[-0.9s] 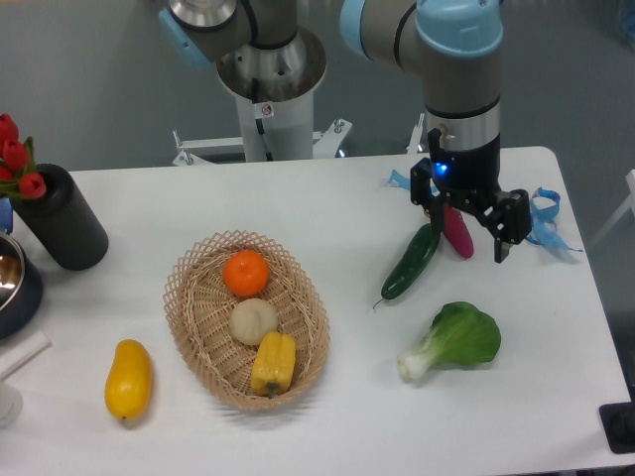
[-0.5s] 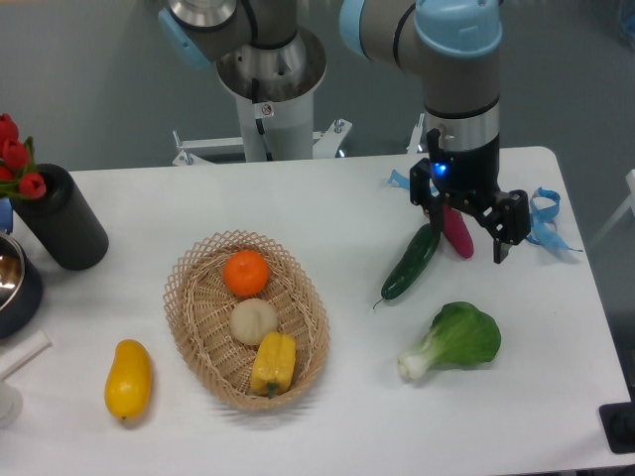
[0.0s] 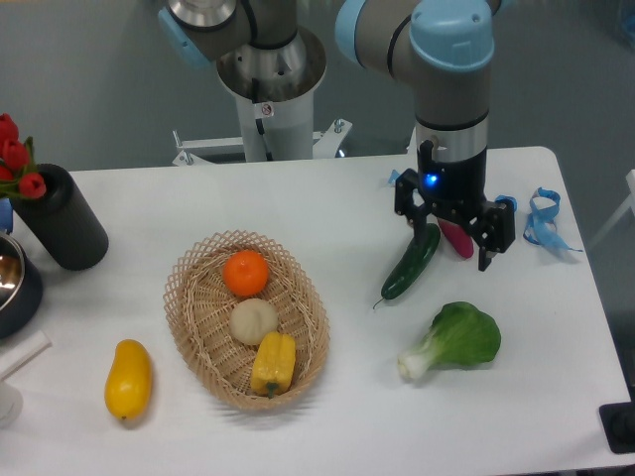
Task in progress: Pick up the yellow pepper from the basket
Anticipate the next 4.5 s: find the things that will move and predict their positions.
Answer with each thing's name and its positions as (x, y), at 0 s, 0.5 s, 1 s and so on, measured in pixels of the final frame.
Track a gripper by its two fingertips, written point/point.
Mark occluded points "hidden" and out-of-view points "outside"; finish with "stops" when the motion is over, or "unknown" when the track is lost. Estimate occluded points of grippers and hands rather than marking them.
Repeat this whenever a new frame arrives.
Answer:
yellow bell pepper: (274, 364) (274, 364) (274, 364) (274, 364) (273, 364) (272, 365) (270, 366) (296, 346) (330, 320) (364, 295)
gripper: (483, 266)/(425, 241) (438, 287)/(374, 273) (368, 318)/(307, 308) (307, 349)/(251, 335) (297, 362)/(243, 347) (297, 365)/(244, 350) (298, 366)/(245, 351) (277, 364)/(265, 360) (307, 352)/(295, 347) (378, 288)/(366, 282)

